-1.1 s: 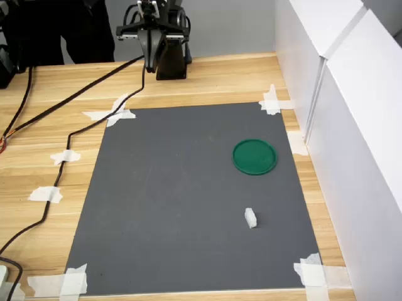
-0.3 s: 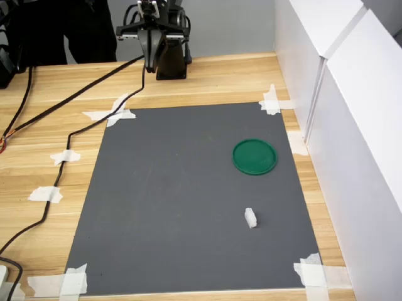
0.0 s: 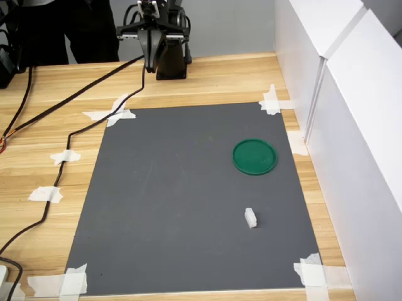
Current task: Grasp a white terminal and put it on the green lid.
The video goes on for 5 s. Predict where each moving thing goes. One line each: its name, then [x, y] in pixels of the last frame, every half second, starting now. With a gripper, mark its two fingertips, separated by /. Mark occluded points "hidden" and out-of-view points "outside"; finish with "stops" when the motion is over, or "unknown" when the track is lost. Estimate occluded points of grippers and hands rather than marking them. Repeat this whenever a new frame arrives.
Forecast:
white terminal: [251, 218] [251, 218] [251, 218] [251, 218] [251, 218] [251, 218] [251, 218] [251, 218] [251, 218] [252, 215] [264, 183]
gripper: [152, 71]/[152, 71] [152, 71]/[152, 71] [148, 62]/[148, 62] [138, 72]/[138, 72] [144, 100]/[144, 100] [149, 134]/[132, 137] [204, 162]/[169, 170] [266, 192]/[234, 203] [268, 210]/[237, 219] [262, 215]/[244, 221] [265, 188]/[259, 190]

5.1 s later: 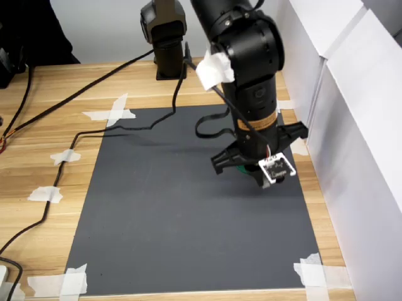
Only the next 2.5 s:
white terminal: [265, 179] [257, 151] [255, 148] [254, 148] stops
gripper: [267, 180]/[261, 182] [258, 143]/[253, 146] [258, 145]/[249, 150] [276, 125]/[254, 139] [183, 109]/[182, 109] [140, 77]/[140, 77]

